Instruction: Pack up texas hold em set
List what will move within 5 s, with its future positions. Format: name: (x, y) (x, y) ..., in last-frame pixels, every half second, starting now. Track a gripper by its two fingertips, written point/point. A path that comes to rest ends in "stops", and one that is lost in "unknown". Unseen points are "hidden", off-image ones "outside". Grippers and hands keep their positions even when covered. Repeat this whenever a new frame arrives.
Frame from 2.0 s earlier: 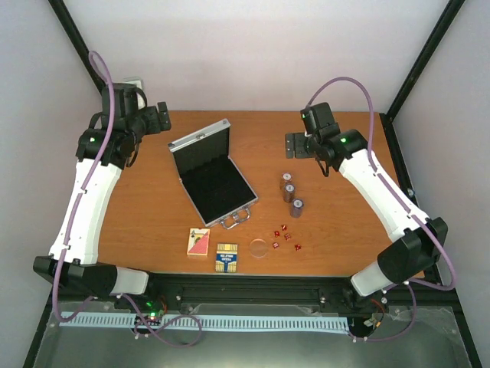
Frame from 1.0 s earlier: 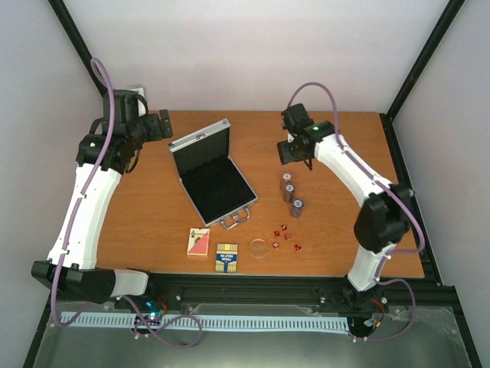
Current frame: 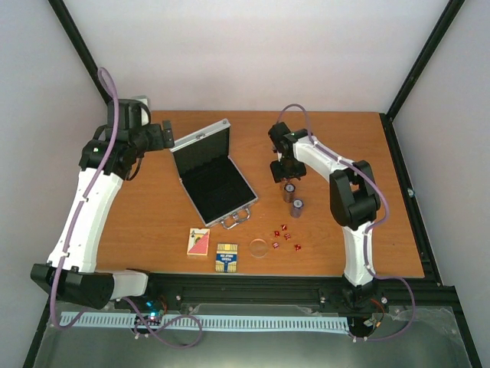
orange poker chip stack: (286, 182) (286, 182) (281, 179) (253, 170) hidden hidden hidden (234, 178) (233, 177) (229, 173) (228, 170)
robot's left gripper: (137, 132)/(170, 129) (137, 134)/(170, 130) (137, 137)/(170, 134) (140, 141)/(172, 138) (142, 144)/(174, 142) stops
robot's right gripper: (278, 181)/(294, 177) (281, 183)/(292, 180) (279, 180)/(289, 177) (247, 169)/(257, 166) (231, 166)/(241, 163) (226, 167)/(235, 164) (223, 166)/(233, 162) (222, 170)/(238, 164) (220, 166)/(243, 156) (217, 188)/(237, 181) (219, 193)/(240, 188)

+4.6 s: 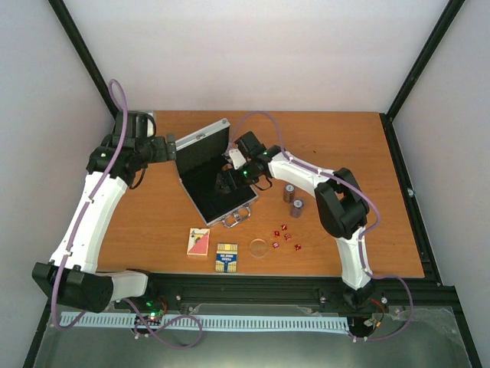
red card deck: (198, 242) (198, 242) (198, 242) (198, 242) (198, 242) (198, 242) (198, 242) (198, 242) (199, 242) (198, 239) (201, 218)
robot's left gripper: (141, 147)/(173, 144) (140, 147)/(172, 144) (139, 147)/(172, 144) (139, 148)/(171, 145) (139, 149)/(171, 146) (137, 148)/(169, 144) (106, 147)/(143, 140) (92, 167)/(130, 159) (95, 172)/(133, 165) stops
robot's right gripper: (216, 189)/(237, 183) (219, 191)/(240, 186) (215, 181)/(236, 178) (224, 186)/(245, 180) (231, 208)/(253, 194) (210, 221)/(234, 206) (182, 235)/(211, 227) (183, 244)/(212, 239) (188, 246)/(213, 242) (190, 245)/(209, 241) (184, 218)/(205, 218)

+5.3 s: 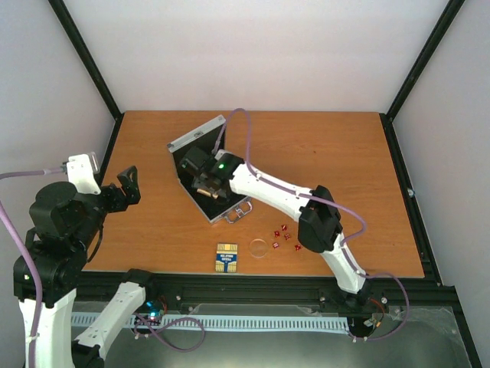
red card deck: (210, 184) (206, 162) (209, 169) (208, 172) (210, 175) stops
robot's left gripper: (98, 172)/(135, 167) (97, 175)/(135, 169) (99, 175)/(137, 168) (102, 175)/(139, 169) (100, 176)/(138, 170) (100, 177)/(137, 171) (99, 180)/(137, 174) (106, 179)/(142, 174) (108, 182)/(145, 176) stops
robot's right gripper: (202, 180)/(221, 186) (198, 154)/(213, 164) (201, 163)/(215, 174) (201, 166)/(213, 177) (202, 162)/(221, 179) (202, 157)/(223, 173) (193, 166)/(219, 170) (202, 178)/(225, 171) (198, 178)/(221, 169) (198, 179)/(219, 170) (197, 171)/(220, 163)

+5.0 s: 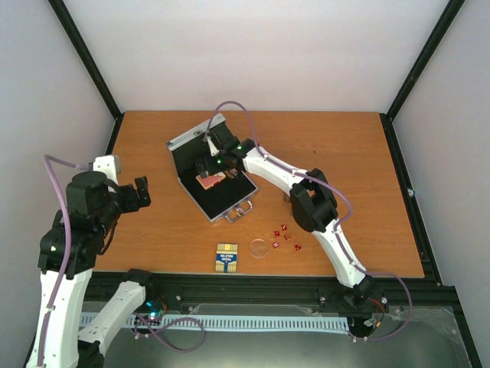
robot's left gripper: (110, 183)/(146, 178) (110, 183)/(146, 178) (110, 183)/(147, 178) (113, 182)/(149, 177) (126, 184)/(159, 178) (130, 182)/(162, 176) (131, 185)/(163, 178) stops
robot's right gripper: (197, 171)/(219, 163) (193, 181)/(214, 174) (205, 184)/(227, 177) (227, 174)/(252, 168) (243, 171)/(267, 165) (242, 176)/(266, 169) (241, 182)/(265, 175) (236, 178)/(259, 172) (234, 171)/(258, 167) (233, 170)/(256, 164) (229, 186)/(253, 175)

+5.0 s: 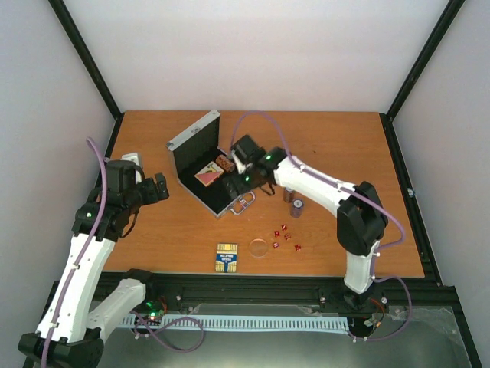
blue and yellow card deck: (227, 258) (227, 258) (227, 258) (227, 257) (228, 245) (227, 192) (228, 177) (224, 180) (224, 185) stops
robot's left gripper: (133, 185)/(164, 179) (140, 178)/(171, 174) (139, 179)/(170, 177) (141, 182)/(171, 180) (142, 183)/(172, 181) (139, 185)/(170, 182) stops
robot's right gripper: (228, 191)/(252, 179) (217, 239)/(244, 227) (209, 257)/(238, 250) (216, 260)/(244, 255) (219, 256)/(236, 253) (219, 184)/(238, 190) (218, 171)/(233, 180) (216, 175)/(231, 185) (216, 180)/(230, 190) (212, 178)/(233, 192) (208, 171)/(234, 180)

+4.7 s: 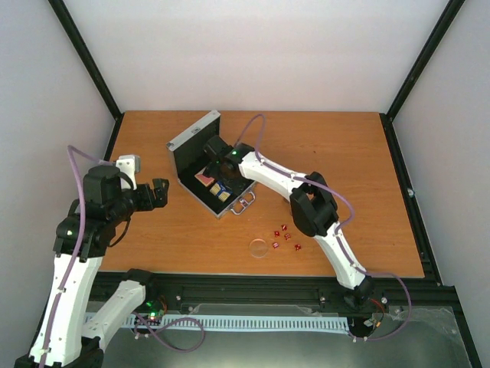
blue and yellow card deck: (224, 188) (224, 188) (224, 188) (226, 189) (233, 191) stops
robot's left gripper: (137, 184)/(169, 182) (136, 184)/(168, 181) (138, 184)/(169, 181) (140, 184)/(171, 181) (141, 186)/(172, 183) (141, 186)/(172, 183) (143, 185)/(174, 183) (146, 170)/(176, 164) (149, 162)/(178, 155) stops
robot's right gripper: (211, 176)/(234, 189) (211, 172)/(239, 175) (223, 169)/(249, 165) (220, 176)/(244, 169) (226, 182)/(250, 173) (219, 179)/(243, 168) (209, 165)/(233, 154) (206, 168)/(230, 157) (208, 174)/(232, 163) (227, 183)/(253, 171) (273, 235)/(294, 227)

